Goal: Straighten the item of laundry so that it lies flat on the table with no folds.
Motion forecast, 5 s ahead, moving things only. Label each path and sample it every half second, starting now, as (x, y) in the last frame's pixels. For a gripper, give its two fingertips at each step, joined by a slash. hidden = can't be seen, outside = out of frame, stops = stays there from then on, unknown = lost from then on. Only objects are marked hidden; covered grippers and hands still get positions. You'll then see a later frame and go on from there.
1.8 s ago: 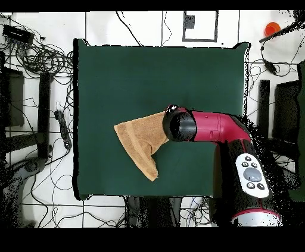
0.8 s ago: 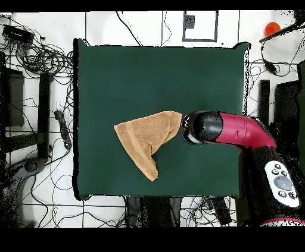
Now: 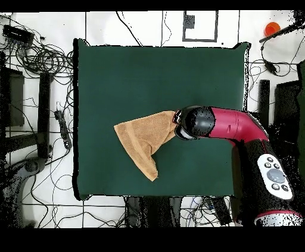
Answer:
gripper: (182, 119)/(191, 124) (180, 115)/(189, 119) (177, 111)/(186, 115) (173, 109)/(182, 113) (170, 108)/(179, 112) (167, 103)/(176, 106) (165, 97)/(174, 100) (165, 93)/(175, 97) (157, 90)/(166, 94) (147, 89)/(156, 93) (145, 91)/(155, 94)

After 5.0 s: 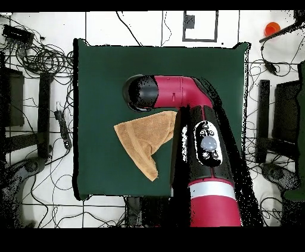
gripper: (145, 91)/(155, 94) (147, 94)/(156, 98) (149, 98)/(157, 104) (151, 99)/(158, 105) (148, 97)/(156, 103) (144, 92)/(152, 98) (143, 86)/(149, 94) (142, 85)/(148, 93) (150, 85)/(155, 94) (151, 83)/(155, 92) (146, 82)/(150, 91)

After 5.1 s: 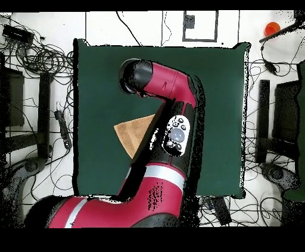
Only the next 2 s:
gripper: (145, 81)/(149, 91) (137, 82)/(140, 92) (138, 84)/(139, 94) (145, 85)/(145, 95) (159, 85)/(159, 95)

